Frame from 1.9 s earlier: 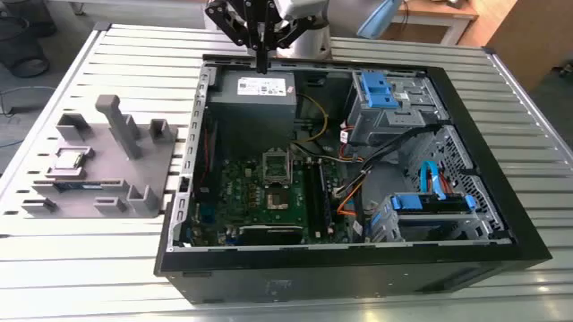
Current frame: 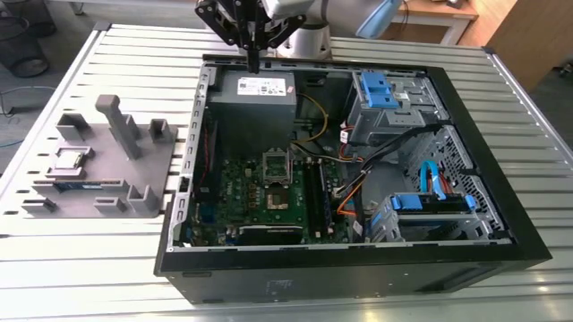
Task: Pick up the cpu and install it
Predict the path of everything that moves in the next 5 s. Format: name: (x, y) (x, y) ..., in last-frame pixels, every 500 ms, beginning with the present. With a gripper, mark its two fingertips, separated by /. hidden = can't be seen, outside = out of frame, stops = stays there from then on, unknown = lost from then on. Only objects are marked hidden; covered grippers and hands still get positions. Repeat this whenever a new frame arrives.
gripper: (256, 73)/(255, 73) (248, 73)/(248, 73) (244, 73)/(243, 73) (239, 73)/(239, 73) (236, 73)/(235, 73) (232, 73)/(231, 73) (227, 73)/(226, 73) (222, 73)/(221, 73) (216, 73)/(216, 73) (211, 73)/(211, 73) (206, 73)/(205, 73)

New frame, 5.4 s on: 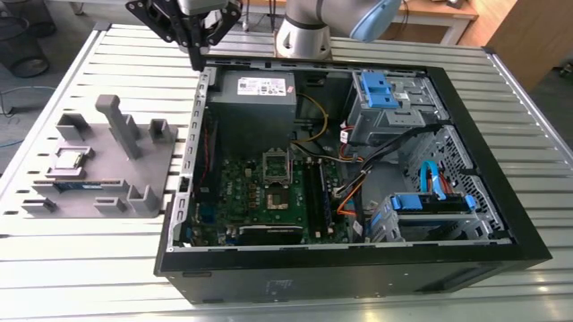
gripper: (201, 73)/(200, 73) (195, 73)/(194, 73) (189, 73)/(188, 73) (183, 73)/(182, 73) (177, 73)/(176, 73) (171, 73)/(170, 73) (165, 73)/(164, 73) (159, 73)/(159, 73) (153, 73)/(152, 73) (147, 73)/(147, 73) (144, 73)/(144, 73)

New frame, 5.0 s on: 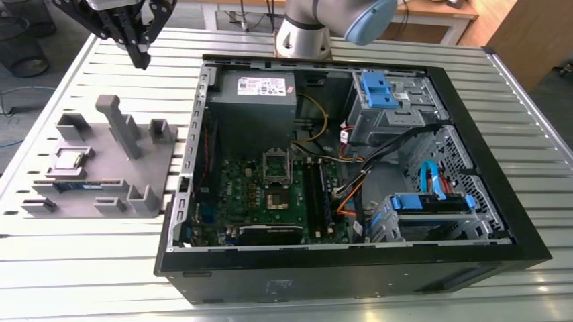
gripper: (144, 73)/(144, 73) (144, 73)/(144, 72) (144, 73)/(143, 73) (142, 76)/(142, 76) (138, 78)/(138, 78) (133, 79)/(133, 79) (129, 80)/(129, 80) (125, 81)/(124, 81) (121, 81)/(121, 81) stops

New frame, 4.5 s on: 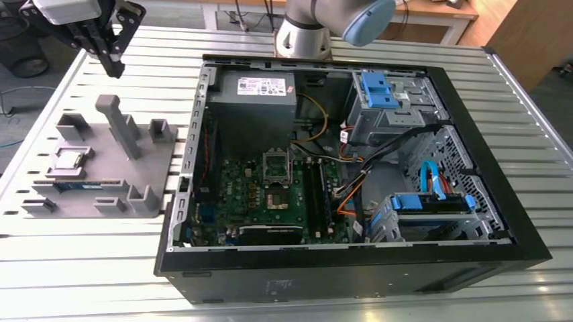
gripper: (119, 82)/(118, 82) (118, 82)/(118, 82) (118, 82)/(118, 82) (114, 82)/(114, 82) (114, 82)/(113, 82) (110, 83)/(109, 83) (104, 84)/(103, 84) (98, 85)/(97, 85) (92, 86)/(92, 86) (90, 86)/(89, 86) (88, 87)/(87, 87)

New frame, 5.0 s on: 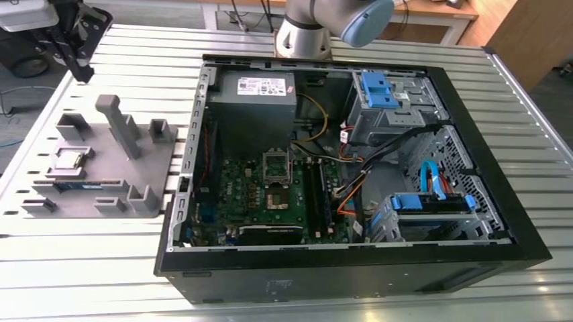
gripper: (88, 87)/(87, 87) (87, 90)/(87, 90) (86, 92)/(86, 92) (85, 94)/(84, 94) (83, 96)/(83, 96) (82, 98)/(81, 98) (81, 99)/(80, 99) (81, 99)/(80, 99) (81, 101)/(80, 101) (81, 105)/(80, 105) (80, 109)/(80, 109)

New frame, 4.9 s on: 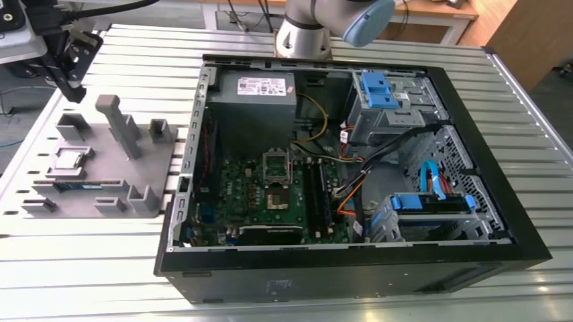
gripper: (81, 108)/(80, 108) (80, 111)/(80, 111) (80, 114)/(80, 114) (80, 117)/(80, 117) (80, 117)/(80, 117) (80, 119)/(80, 119) (81, 121)/(80, 121) (80, 123)/(79, 123) (76, 124)/(76, 124) (72, 125)/(72, 125) (68, 127)/(68, 127)

